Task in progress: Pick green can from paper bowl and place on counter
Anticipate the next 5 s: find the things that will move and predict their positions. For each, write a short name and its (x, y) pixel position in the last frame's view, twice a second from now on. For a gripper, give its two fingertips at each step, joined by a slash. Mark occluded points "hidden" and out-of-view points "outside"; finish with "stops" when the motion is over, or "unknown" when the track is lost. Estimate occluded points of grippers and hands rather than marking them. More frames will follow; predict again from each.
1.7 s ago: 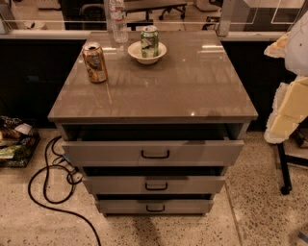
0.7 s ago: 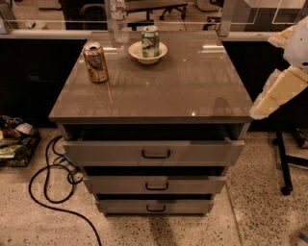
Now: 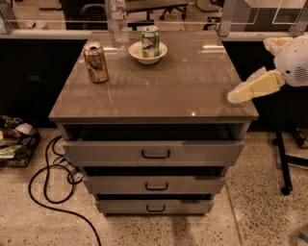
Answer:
robot gripper: (230, 98)/(265, 42) (220, 74)/(267, 27) (215, 64)/(267, 20) (211, 60)/(263, 21) (201, 55)/(252, 26) (191, 46)/(241, 23) (181, 37)/(230, 20) (171, 32)/(219, 18) (162, 34)/(205, 19) (154, 35)/(194, 19) (150, 36)/(188, 20)

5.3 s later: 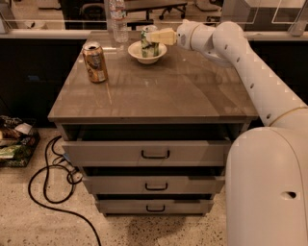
green can: (150, 42) (150, 42) (150, 42) (150, 42) (151, 41) (150, 41) (148, 42) (148, 39) (150, 30) (154, 22) (162, 13)
robot gripper: (147, 37)/(184, 21) (143, 40)/(175, 25) (139, 41)/(168, 26) (137, 40)/(159, 28) (140, 37)/(149, 31) (139, 37)/(146, 31) (138, 37)/(145, 32) (138, 34)/(144, 29) (139, 25)/(146, 20) (142, 15)/(150, 10) (149, 5)/(157, 1)

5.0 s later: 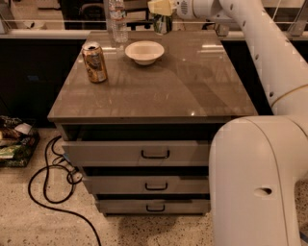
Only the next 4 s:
green can: (162, 13) (173, 13) (184, 19) (190, 34) (192, 44) (193, 52) (192, 57) (190, 57) (189, 57)
robot gripper: (149, 5)/(157, 1) (160, 5)/(169, 2) (171, 12)/(180, 7) (178, 28)/(186, 21) (181, 39)/(189, 31) (182, 48)/(190, 39) (182, 52)/(191, 44) (181, 52)/(189, 44) (179, 52)/(187, 44)

